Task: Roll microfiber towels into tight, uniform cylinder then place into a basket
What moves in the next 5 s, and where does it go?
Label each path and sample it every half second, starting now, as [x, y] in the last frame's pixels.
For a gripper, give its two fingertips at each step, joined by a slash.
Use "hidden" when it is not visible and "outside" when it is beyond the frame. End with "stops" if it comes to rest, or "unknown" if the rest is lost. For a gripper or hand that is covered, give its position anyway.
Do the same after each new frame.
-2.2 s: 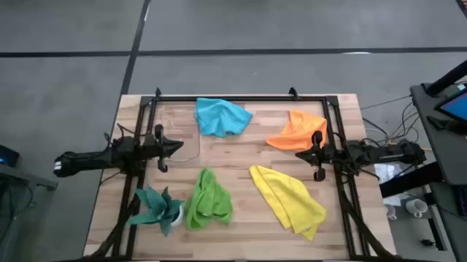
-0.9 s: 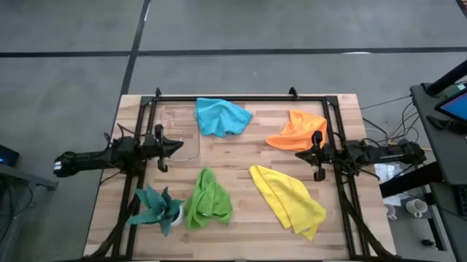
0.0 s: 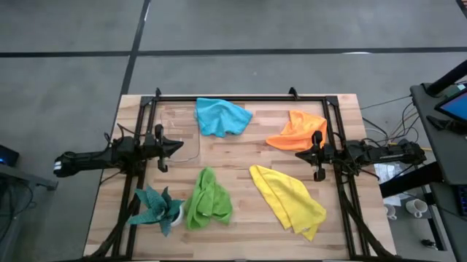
robot's left gripper: [186, 145]/[186, 145] [186, 145]/[186, 145] [186, 145]/[186, 145] [186, 145]/[186, 145] [188, 131]/[188, 131] [222, 112]/[225, 120] [217, 125]/[218, 134] [210, 116]/[212, 124] [207, 118]/[208, 126] [205, 120]/[206, 128] [203, 120]/[203, 129]

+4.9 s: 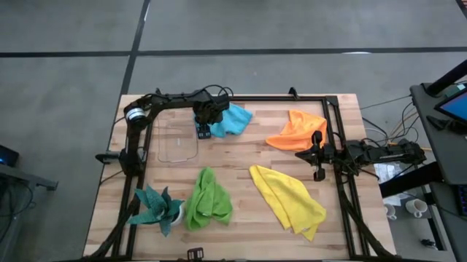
yellow towel: [289, 200] [289, 200] [289, 200] [289, 200] [289, 200] [289, 200] [289, 200] [280, 181] [271, 161] [264, 145] [264, 143]
robot's left gripper: [202, 121]/[202, 129] [201, 120]/[202, 126] [205, 119]/[205, 119] [215, 111]/[215, 111] [224, 136]/[224, 136] [245, 164]/[245, 164] [269, 194]/[269, 194] [272, 165]/[272, 165] [249, 123]/[249, 123] [272, 138]/[272, 138] [276, 145]/[276, 145]

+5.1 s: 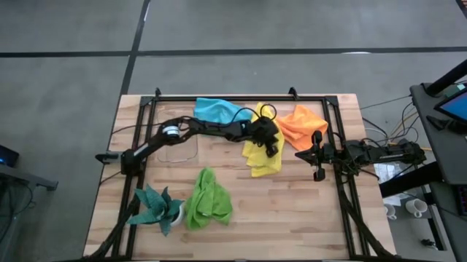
green towel: [208, 202] [208, 202] [208, 202] [208, 202] [208, 202] [208, 202] [208, 202] [209, 200] [230, 179] [265, 144] [248, 177]
robot's left gripper: [278, 139]/[278, 139] [272, 116]/[272, 116] [261, 146]/[261, 146] [221, 180]/[221, 182] [216, 198]/[212, 208] [208, 203]/[204, 213] [201, 201]/[198, 212] [201, 204]/[201, 205] [237, 177]/[237, 177] [247, 145]/[247, 145] [261, 120]/[261, 120]

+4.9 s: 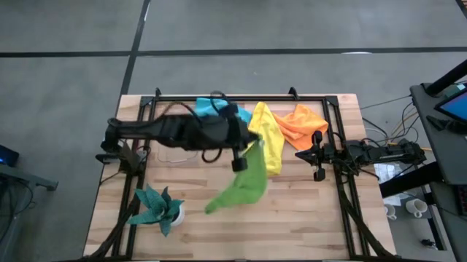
green towel: [244, 182] [261, 156] [257, 168] [250, 185] [250, 186] [249, 185] [249, 186] [249, 186] [247, 187] [244, 191] [244, 190]
robot's left gripper: [261, 133]/[261, 133] [259, 126]/[259, 126] [249, 153]/[249, 153] [226, 157]/[226, 157] [217, 171]/[217, 171] [216, 160]/[216, 160] stops
robot's right gripper: [295, 155]/[295, 155] [295, 155]/[295, 155] [295, 155]/[295, 155] [295, 155]/[295, 155] [295, 154]/[295, 154] [292, 168]/[292, 168] [264, 183]/[263, 183] [254, 183]/[254, 178] [249, 196]/[249, 196] [238, 213]/[238, 213] [252, 209]/[252, 209]

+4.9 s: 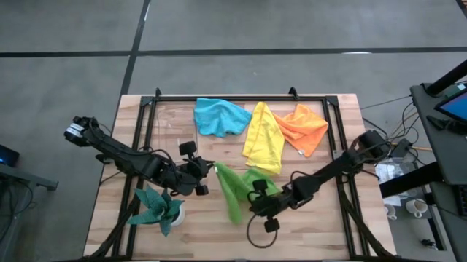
green towel: [244, 190] [243, 189] [241, 188] [238, 189] [237, 189] [237, 188] [237, 187] [239, 186] [242, 183] [248, 165] [249, 140]
robot's left gripper: [215, 162]/[215, 162] [217, 160]/[217, 160] [218, 160]/[218, 160] [219, 162]/[219, 162] [224, 165]/[224, 165] [225, 161]/[225, 161] [225, 158]/[225, 158] [223, 156]/[223, 156] [220, 151]/[220, 151] [223, 133]/[223, 133] [214, 110]/[214, 110]
robot's right gripper: [250, 209]/[250, 209] [249, 215]/[247, 208] [235, 217]/[232, 208] [223, 209]/[222, 200] [219, 212]/[217, 203] [216, 213]/[215, 206] [216, 216]/[216, 211] [225, 215]/[225, 215] [251, 198]/[251, 198] [270, 162]/[270, 162] [282, 137]/[282, 137]

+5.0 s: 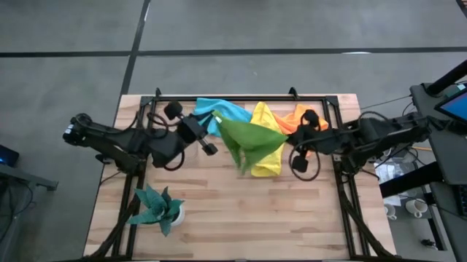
green towel: [249, 140] [244, 132] [250, 111] [255, 128] [250, 157] [249, 175] [248, 186] [249, 185] [249, 178] [250, 174] [250, 173]
robot's left gripper: [214, 110]/[214, 110] [213, 106]/[213, 106] [215, 77]/[215, 77] [221, 127]/[221, 127] [212, 178]/[212, 178] [217, 205]/[217, 205] [214, 220]/[214, 220] [215, 203]/[215, 203] [215, 178]/[215, 178] [215, 165]/[215, 165] [217, 157]/[217, 157]
robot's right gripper: [282, 137]/[282, 137] [292, 124]/[292, 124] [300, 95]/[300, 95] [295, 124]/[295, 124] [287, 181]/[287, 181] [283, 214]/[283, 214] [286, 234]/[286, 234] [285, 217]/[285, 217] [279, 185]/[279, 185] [285, 169]/[285, 169] [285, 163]/[285, 163]

